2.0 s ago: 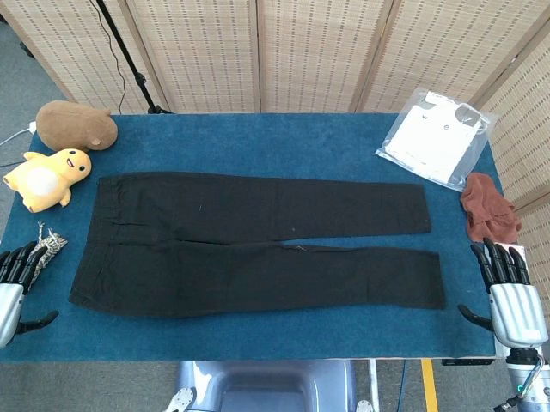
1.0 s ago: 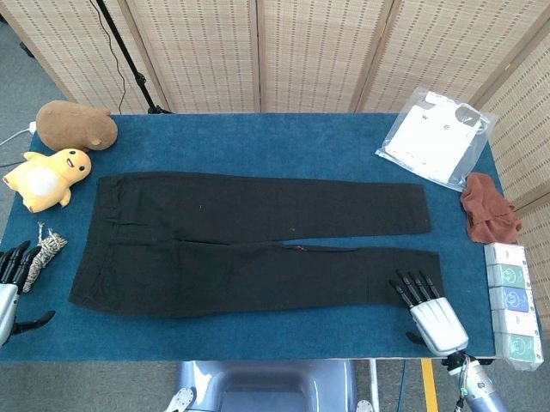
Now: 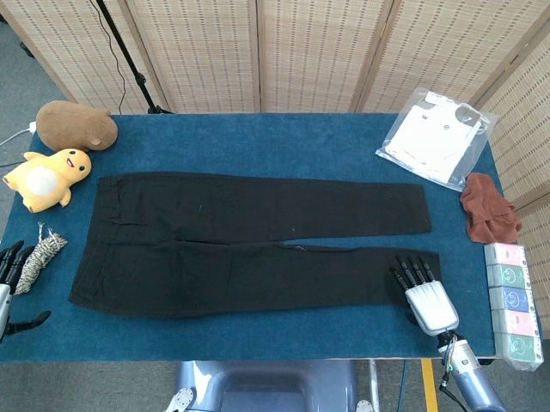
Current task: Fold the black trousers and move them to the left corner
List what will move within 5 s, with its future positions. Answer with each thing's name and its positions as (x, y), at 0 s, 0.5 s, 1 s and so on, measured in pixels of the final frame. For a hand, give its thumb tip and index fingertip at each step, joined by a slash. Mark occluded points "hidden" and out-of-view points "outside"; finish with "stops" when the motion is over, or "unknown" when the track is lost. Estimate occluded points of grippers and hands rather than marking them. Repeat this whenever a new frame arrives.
black trousers: (241, 243) (241, 243) (241, 243) (240, 243) (240, 243) (240, 243) (240, 243) (240, 242) (240, 241) (241, 237) (243, 230)
left robot hand: (50, 312)/(33, 246) (50, 312)/(33, 247) (51, 312)/(35, 248) (51, 312)/(35, 248) (56, 311)/(44, 248) (63, 319)/(71, 266) (82, 327)/(105, 287) (97, 315)/(113, 289) (97, 305)/(107, 285) (96, 283)/(103, 266) (95, 253)/(101, 233)
right robot hand: (407, 312)/(391, 268) (408, 304)/(396, 269) (411, 299)/(401, 268) (411, 295)/(401, 270) (411, 291)/(403, 272) (411, 290)/(405, 273) (411, 289)/(405, 273) (413, 287)/(407, 272) (413, 287)/(407, 272) (407, 276)/(402, 261) (394, 252)/(389, 237)

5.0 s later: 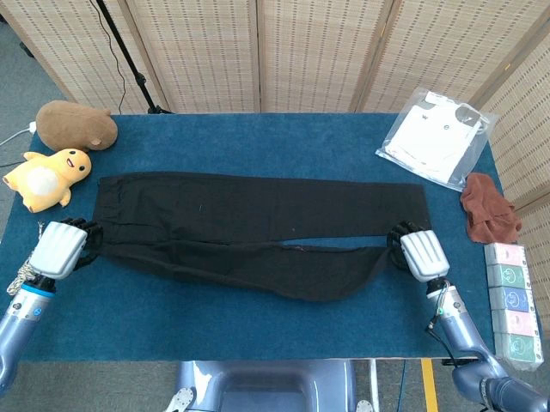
black trousers: (243, 230) (242, 219) (241, 215) (236, 212) (235, 210) (235, 210) stops
left robot hand: (95, 253)/(101, 233) (97, 220)/(102, 198) (103, 201)/(106, 181) (98, 189)/(100, 168) (97, 182)/(99, 162) (101, 179)/(101, 160) (100, 179)/(100, 158) (107, 180)/(108, 157) (114, 194)/(117, 157) (120, 209)/(125, 155) (106, 245)/(110, 192)
right robot hand: (394, 252)/(389, 237) (400, 228)/(395, 212) (396, 209)/(394, 193) (394, 197)/(393, 181) (398, 194)/(397, 177) (396, 194)/(396, 176) (400, 206)/(405, 154) (403, 204)/(410, 152) (408, 206)/(415, 153) (412, 211)/(420, 156) (423, 240)/(430, 185)

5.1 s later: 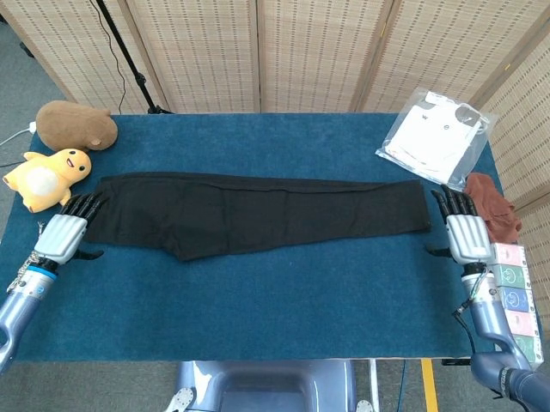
black trousers: (238, 213) (238, 213) (238, 213) (238, 213) (238, 213) (238, 213) (238, 213) (238, 213) (238, 214) (234, 215) (223, 217)
left robot hand: (103, 252)/(107, 199) (99, 250)/(105, 198) (102, 250)/(107, 198) (101, 246)/(106, 196) (100, 239)/(105, 195) (100, 237)/(104, 198) (101, 235)/(106, 198) (103, 233)/(109, 201) (101, 228)/(106, 208) (92, 224)/(97, 206) (69, 224)/(75, 202)
right robot hand: (425, 246)/(432, 191) (430, 254)/(443, 199) (433, 255)/(449, 199) (433, 254)/(451, 198) (432, 254)/(450, 198) (432, 253)/(451, 197) (431, 253)/(450, 197) (431, 254)/(450, 197) (430, 254)/(449, 198) (428, 255)/(446, 199) (424, 256)/(442, 200)

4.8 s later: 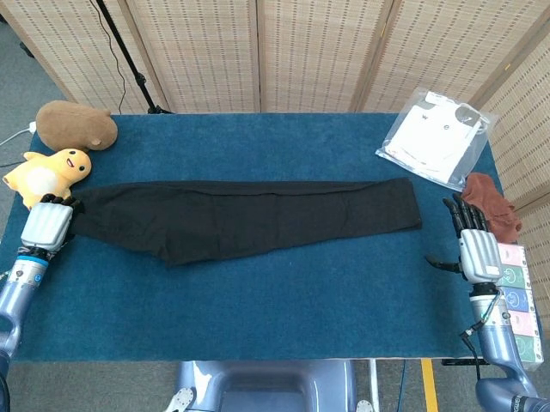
black trousers: (228, 217) (215, 216) (184, 219) (155, 221) (125, 221) (113, 223) (103, 229) (128, 223) (178, 218) (205, 224) (223, 230)
left robot hand: (77, 225)/(82, 206) (58, 222)/(64, 195) (22, 226)/(28, 195) outside outside outside outside (15, 197)/(33, 161) (110, 182)/(123, 154) (190, 182)/(200, 162) (254, 194)/(266, 175)
right robot hand: (425, 256)/(443, 199) (423, 257)/(439, 201) (421, 258)/(437, 202) (418, 259)/(433, 203) (418, 259)/(433, 203) (419, 258)/(436, 203) (417, 260)/(432, 203) (418, 260)/(433, 203) (422, 258)/(440, 201) (428, 255)/(447, 198) (429, 255)/(449, 197)

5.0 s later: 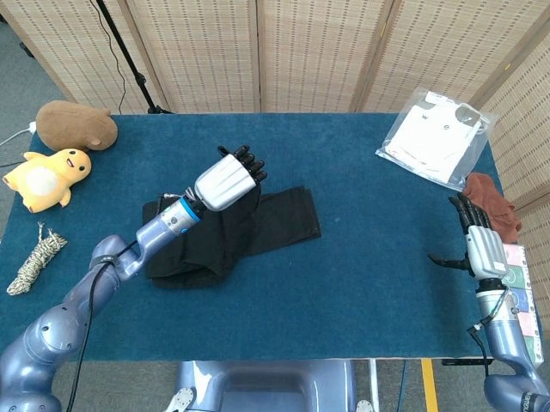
black trousers: (223, 230) (228, 232) (232, 231) (238, 232) stops
left robot hand: (254, 194)/(266, 175) (288, 202)/(298, 182) (310, 203)/(325, 183) (275, 206)/(300, 179) (214, 223)/(251, 187) (159, 255)/(191, 217) (139, 274)/(164, 243) (140, 278)/(163, 249) (146, 277)/(168, 248) (154, 274)/(174, 244) (159, 270)/(178, 242)
right robot hand: (429, 255)/(449, 197) (427, 255)/(447, 198) (425, 257)/(443, 200) (421, 259)/(439, 202) (417, 262)/(433, 205) stops

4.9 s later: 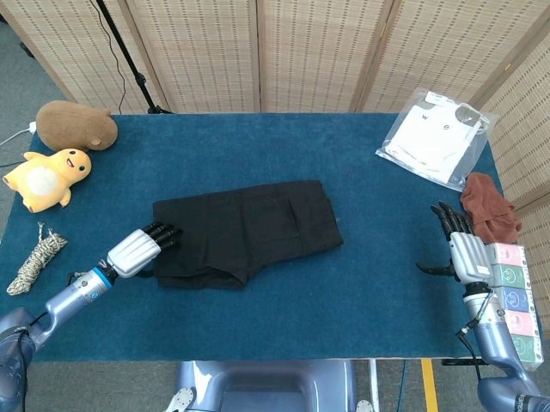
black trousers: (242, 233) (242, 233) (242, 233) (243, 233) (221, 239) (192, 247) (161, 259) (161, 259) (178, 250) (195, 247) (204, 248)
left robot hand: (158, 271)/(178, 242) (161, 266)/(180, 242) (165, 261)/(178, 245) (169, 257)/(180, 244) (144, 263)/(155, 248) (110, 272)/(121, 256) (75, 289)/(88, 272) (81, 281)/(94, 264) (132, 254)/(144, 237) (193, 244)/(204, 229) (229, 248)/(240, 235)

